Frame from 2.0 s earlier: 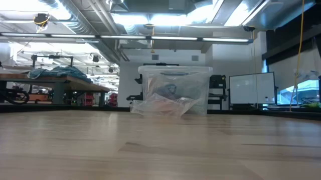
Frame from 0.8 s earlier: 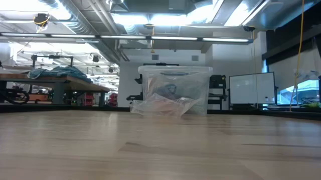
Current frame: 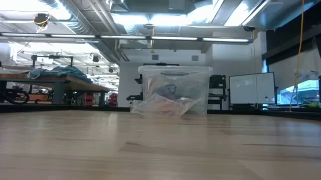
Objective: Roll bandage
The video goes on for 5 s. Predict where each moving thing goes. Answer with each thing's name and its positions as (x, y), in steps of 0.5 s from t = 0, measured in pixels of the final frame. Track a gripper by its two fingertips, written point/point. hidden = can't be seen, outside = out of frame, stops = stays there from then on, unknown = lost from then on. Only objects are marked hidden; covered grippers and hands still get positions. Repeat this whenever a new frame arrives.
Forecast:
purple bandage roll: hidden hidden (156, 97) (148, 102) (138, 109) (138, 109) (137, 109) (131, 109) (129, 109) (126, 109) (109, 106)
left gripper: outside outside outside outside outside outside (92, 107)/(95, 106) (106, 102)/(109, 100) (134, 76)/(137, 74) (133, 95)/(136, 93) (102, 82)/(105, 79)
right gripper: outside outside (166, 42)/(160, 37) (190, 45)/(188, 38) (216, 56)/(220, 47) (190, 84)/(191, 78) (167, 106)/(166, 102) (157, 97)/(155, 93) (161, 70)/(158, 64) (178, 102)/(176, 96) (168, 89)/(166, 85)

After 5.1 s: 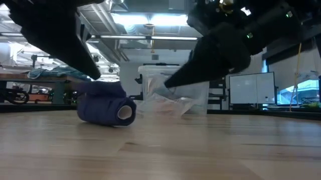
purple bandage roll: (106, 106) (114, 107) (104, 107) (85, 109) (84, 105) (81, 104) (79, 104) (77, 104) (74, 99) (65, 85) (64, 97)
left gripper: (96, 79)/(99, 76) (134, 64)/(137, 62) (104, 92)/(108, 90) (89, 98)/(94, 96) (99, 57)/(103, 53) (97, 72)/(102, 69) (95, 87)/(101, 85) (94, 96)/(101, 94) (83, 83)/(90, 81) (56, 51)/(63, 48) (59, 50)/(66, 47)
right gripper: (167, 87)/(165, 82) (134, 92)/(132, 89) (130, 95)/(128, 90) (113, 102)/(112, 100) (113, 111)/(113, 106) (113, 112)/(112, 106) (113, 113)/(112, 107) (113, 113)/(112, 107) (113, 113)/(112, 107) stops

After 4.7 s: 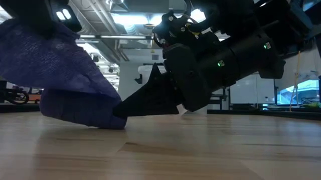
purple bandage roll: (61, 80) (67, 108) (65, 109) (65, 109) (65, 111) (64, 113) (63, 115) (63, 115) (64, 111) (63, 113) (62, 118)
left gripper: (46, 39)/(52, 35) (67, 58)/(75, 55) (32, 43)/(41, 42) (105, 63)/(109, 60) (94, 96)/(100, 94) (71, 90)/(81, 89) (47, 85)/(61, 84) (33, 88)/(50, 86) (33, 106)/(50, 98) (32, 107)/(50, 100) (31, 102)/(50, 98)
right gripper: (113, 114)/(113, 109) (114, 115)/(113, 109) (114, 115)/(113, 109) (114, 115)/(113, 109) (114, 115)/(113, 109) (125, 109)/(124, 104) (137, 104)/(135, 98) (138, 103)/(135, 97) (122, 109)/(120, 103) (120, 105)/(118, 100) (125, 98)/(122, 91)

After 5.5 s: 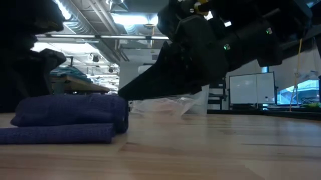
purple bandage roll: (65, 120) (74, 116) (81, 113) (80, 113) (79, 113) (86, 111) (111, 104) (129, 98) (134, 98) hidden hidden
left gripper: (35, 114)/(54, 107) (39, 108)/(57, 101) (44, 103)/(60, 96) (50, 102)/(65, 96) (56, 100)/(70, 95) (60, 98)/(74, 92) (86, 83)/(96, 75) (102, 71)/(112, 63) (103, 77)/(116, 62) outside outside
right gripper: (121, 98)/(118, 93) (126, 105)/(123, 99) (131, 111)/(128, 104) (133, 114)/(131, 106) (134, 118)/(133, 109) (136, 117)/(134, 109) (140, 116)/(137, 107) (144, 112)/(141, 103) (154, 98)/(151, 91) outside outside

